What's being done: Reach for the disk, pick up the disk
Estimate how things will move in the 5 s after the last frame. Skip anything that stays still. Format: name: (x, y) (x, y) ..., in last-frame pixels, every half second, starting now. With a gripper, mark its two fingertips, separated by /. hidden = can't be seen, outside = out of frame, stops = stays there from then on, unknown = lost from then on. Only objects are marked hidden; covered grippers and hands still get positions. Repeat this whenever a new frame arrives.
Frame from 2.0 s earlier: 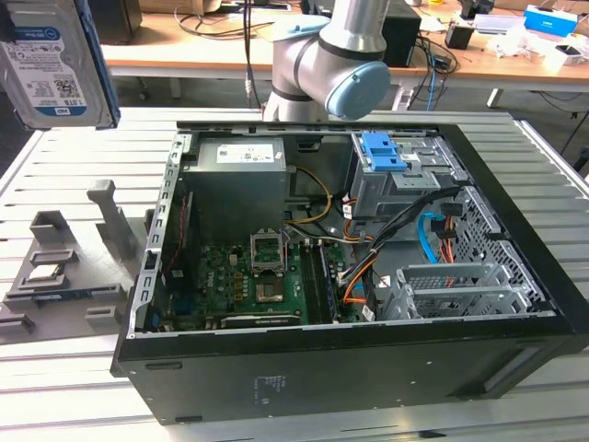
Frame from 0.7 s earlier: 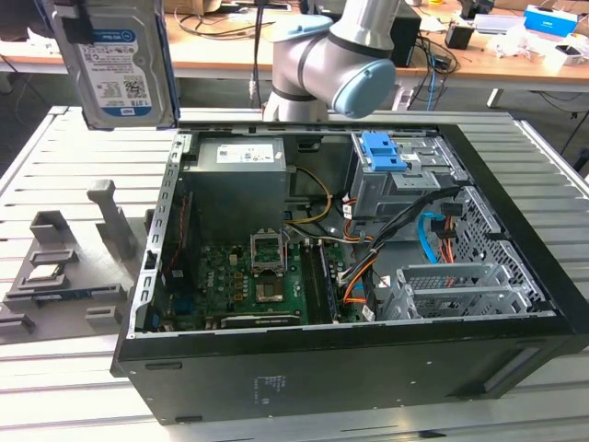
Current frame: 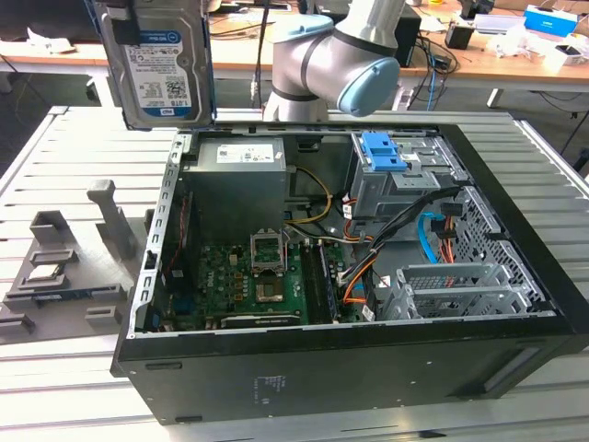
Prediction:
hard disk in blue caddy: (157, 62) (183, 62) (210, 63) (235, 63) (254, 64) (283, 64) (309, 65) (329, 65) (349, 66) (369, 66) (371, 70)
gripper: (130, 36)/(125, 47) (156, 37)/(152, 47) (178, 38)/(175, 48) (206, 39)/(205, 49) (231, 39)/(231, 49) (258, 40)/(259, 50) (281, 41)/(283, 51) (308, 42)/(311, 52) (332, 43)/(336, 52) (345, 43)/(350, 53) (347, 43)/(352, 53)

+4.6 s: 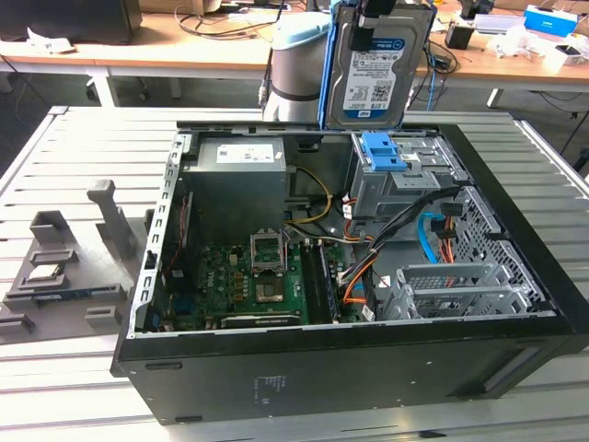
hard disk in blue caddy: (373, 66) (371, 71) (370, 76) (368, 81) (367, 86) (364, 93) (362, 100) (362, 106) (365, 116) (368, 128) (370, 135)
gripper: (347, 43)/(352, 53) (347, 43)/(352, 53) (346, 51)/(351, 61) (345, 55)/(350, 66) (339, 62)/(344, 73) (335, 69)/(340, 80) (332, 76)/(337, 88) (332, 82)/(337, 95) (332, 89)/(338, 103) (335, 101)/(340, 116) (337, 109)/(343, 125)

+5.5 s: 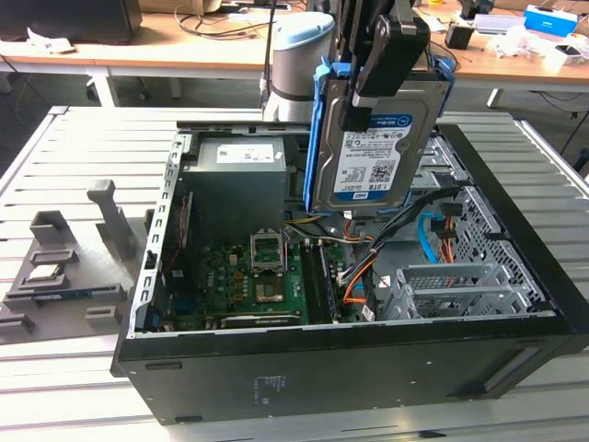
hard disk in blue caddy: (373, 142) (375, 149) (378, 156) (380, 163) (383, 169) (386, 177) (389, 185) (392, 192) (395, 201) (402, 208) (413, 210)
gripper: (338, 115)/(344, 132) (340, 123)/(346, 140) (342, 132)/(349, 151) (344, 138)/(350, 157) (345, 143)/(352, 163) (347, 149)/(354, 170) (349, 156)/(356, 178) (351, 164)/(359, 186) (353, 172)/(361, 196) (356, 181)/(364, 206) (367, 181)/(376, 206)

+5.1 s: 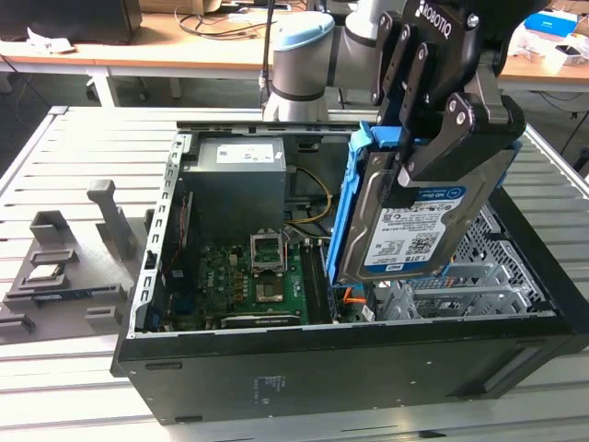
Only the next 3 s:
hard disk in blue caddy: (415, 210) (427, 210) (440, 210) (452, 210) (464, 210) (476, 210) (489, 210)
gripper: (371, 181)/(381, 206) (387, 181)/(398, 206) (400, 181)/(412, 206) (408, 181)/(420, 205) (420, 181)/(433, 206) (434, 183)/(448, 207) (449, 183)/(464, 206)

